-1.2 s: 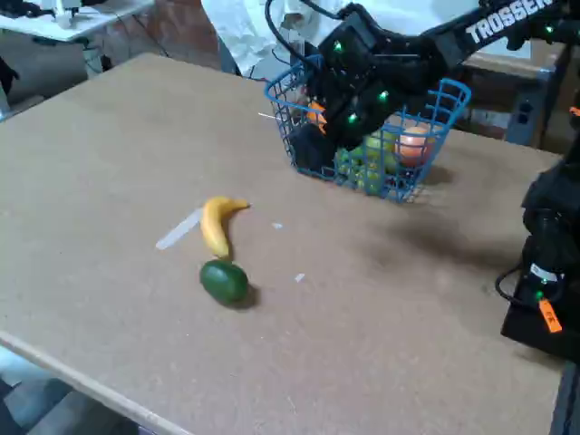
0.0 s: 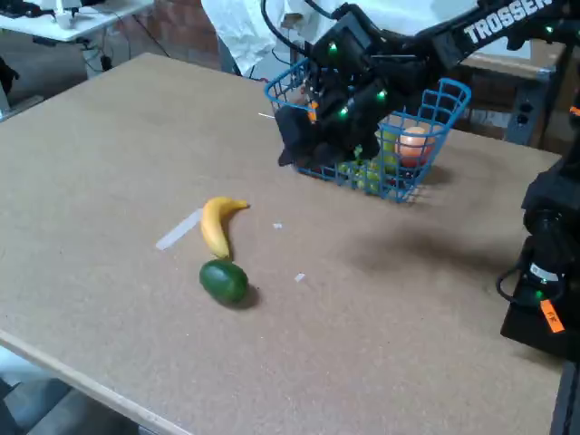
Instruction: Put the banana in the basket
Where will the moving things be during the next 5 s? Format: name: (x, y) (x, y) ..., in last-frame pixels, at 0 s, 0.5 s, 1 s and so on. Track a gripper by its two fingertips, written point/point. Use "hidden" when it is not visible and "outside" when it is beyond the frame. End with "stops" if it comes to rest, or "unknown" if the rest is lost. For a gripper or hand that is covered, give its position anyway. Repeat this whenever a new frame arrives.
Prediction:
gripper: (282, 165)/(299, 166) (258, 145)/(297, 171) (260, 141)/(303, 170) (221, 165)/(269, 183) (211, 198)/(257, 215) (210, 190)/(253, 210) (198, 202)/(242, 220) (192, 210)/(235, 226) (196, 213)/(240, 227) (198, 224)/(242, 237) (209, 225)/(227, 230)

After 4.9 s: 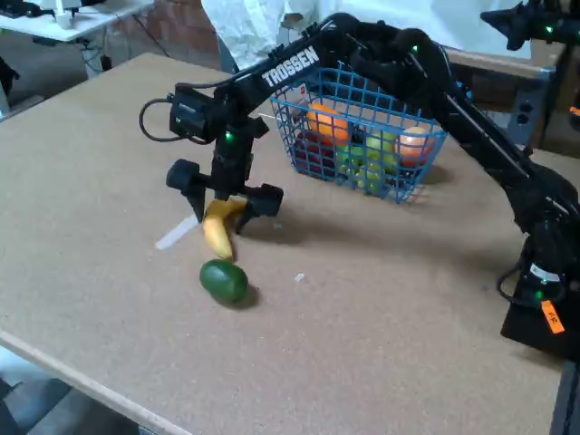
yellow banana: (218, 225) (217, 225) (198, 180) (213, 106) (285, 19) (313, 41) (341, 64) (364, 85) (366, 104) (367, 123) (369, 139)
gripper: (204, 224)/(232, 232) (216, 224)/(217, 224) (194, 176)/(195, 176) (196, 96)/(198, 96) (270, 2)/(272, 2) (349, 6)/(351, 6) (366, 47)/(367, 47) (361, 87)/(363, 87) (365, 91)/(367, 91) (352, 88)/(378, 93) (349, 69)/(376, 75)

